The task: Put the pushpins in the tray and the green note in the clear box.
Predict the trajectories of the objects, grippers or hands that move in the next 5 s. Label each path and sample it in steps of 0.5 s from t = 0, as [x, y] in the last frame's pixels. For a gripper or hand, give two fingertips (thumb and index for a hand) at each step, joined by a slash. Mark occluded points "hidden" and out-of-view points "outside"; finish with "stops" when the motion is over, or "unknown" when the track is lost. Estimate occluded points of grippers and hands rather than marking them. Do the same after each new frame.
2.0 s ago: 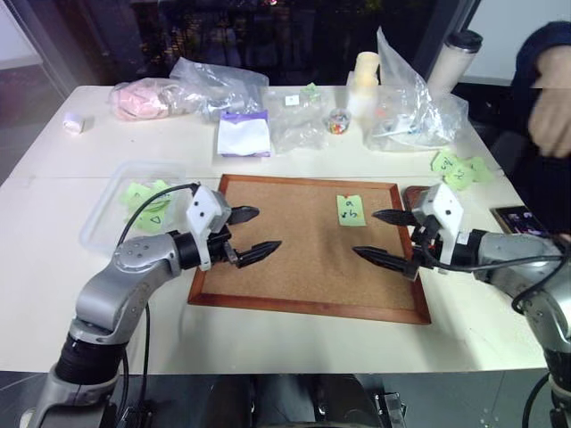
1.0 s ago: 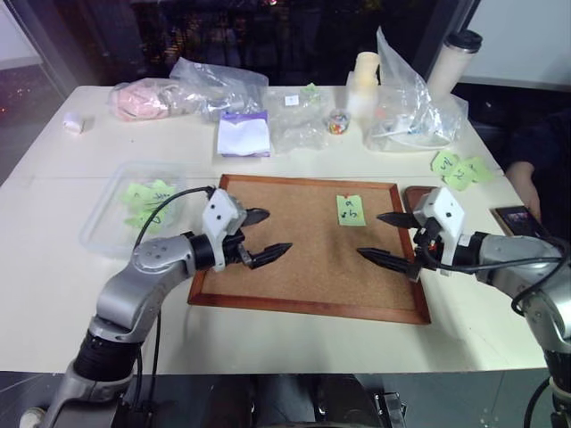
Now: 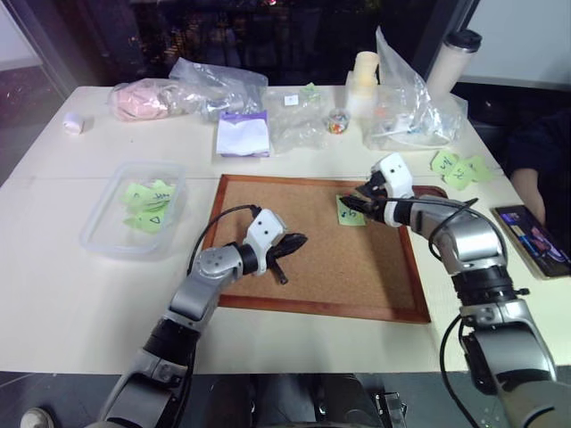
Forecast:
right gripper: [355, 188]/[339, 199] [350, 189]/[338, 197] [345, 193]/[341, 198] [352, 183]/[351, 186] [391, 175]/[390, 178] [429, 188]/[422, 193] [430, 187]/[414, 196] [435, 188]/[415, 200] [441, 188]/[417, 203] [440, 187]/[416, 202] [437, 185]/[414, 201]
human hand: [528, 210]/[542, 226] [528, 210]/[542, 226] [528, 210]/[542, 226] [536, 181]/[542, 195] [547, 138]/[539, 149] [544, 136]/[537, 148] [543, 137]/[537, 149] [542, 137]/[539, 150] stops

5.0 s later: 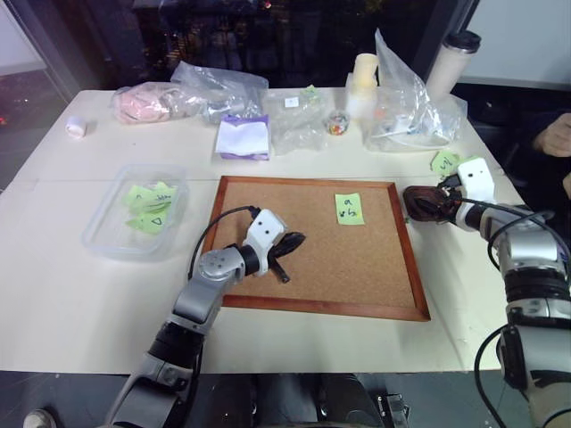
yellow pushpin: [360, 215] [360, 215] hidden hidden hidden hidden hidden hidden hidden hidden [416, 193]
right gripper: [437, 185]/[414, 201] [409, 180]/[381, 198] [384, 198]/[361, 212] [363, 205]/[346, 215] [357, 203]/[347, 210] [355, 194]/[352, 198] [392, 178]/[390, 182] [431, 199]/[429, 202] [434, 188]/[416, 193] [369, 193]/[348, 204] [347, 211]/[338, 218]
human hand: [542, 138]/[542, 152] [542, 138]/[542, 152] [540, 139]/[540, 153] [538, 139]/[540, 154] [538, 140]/[541, 157] [538, 141]/[544, 161] [560, 165]/[568, 196] stops

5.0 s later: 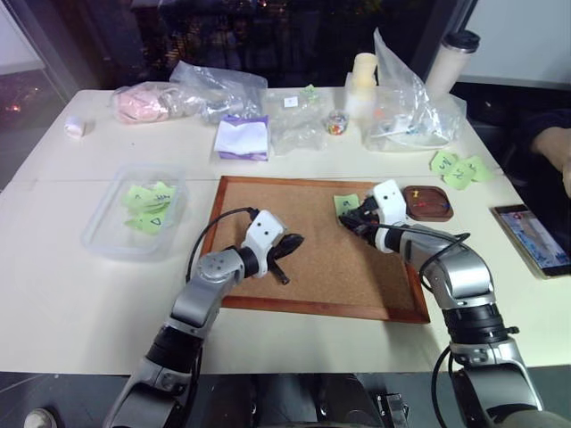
green note marked a b: [348, 210] [348, 210] [348, 198] [347, 207] [341, 209] [335, 213] [322, 223] [280, 232] [248, 210] [177, 180] [137, 197]
left gripper: [302, 236]/[303, 239] [301, 236]/[302, 239] [304, 236]/[305, 238] [307, 200]/[310, 202] [326, 191]/[329, 194] [332, 201]/[334, 204] [321, 208]/[323, 210] [280, 215]/[285, 221] [247, 194]/[252, 198] [175, 165]/[180, 168] [135, 183]/[137, 185]
right gripper: [347, 211]/[338, 218] [340, 214]/[338, 217] [339, 201]/[337, 205] [339, 213]/[337, 217] [333, 215]/[331, 219] [343, 209]/[341, 212] [400, 165]/[398, 169] [432, 189]/[430, 192] [443, 191]/[418, 206] [418, 177]/[391, 193] [357, 182]/[338, 208]

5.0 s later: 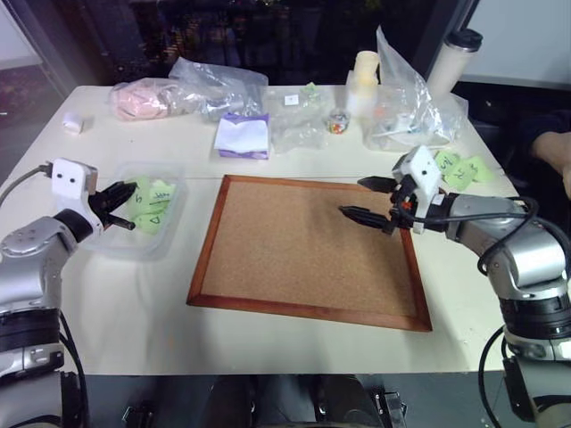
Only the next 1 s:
left gripper: [135, 183]/[137, 185] [139, 184]/[142, 186] [145, 181]/[170, 192]
right gripper: [357, 182]/[338, 208] [361, 190]/[343, 218] [369, 195]/[351, 222]

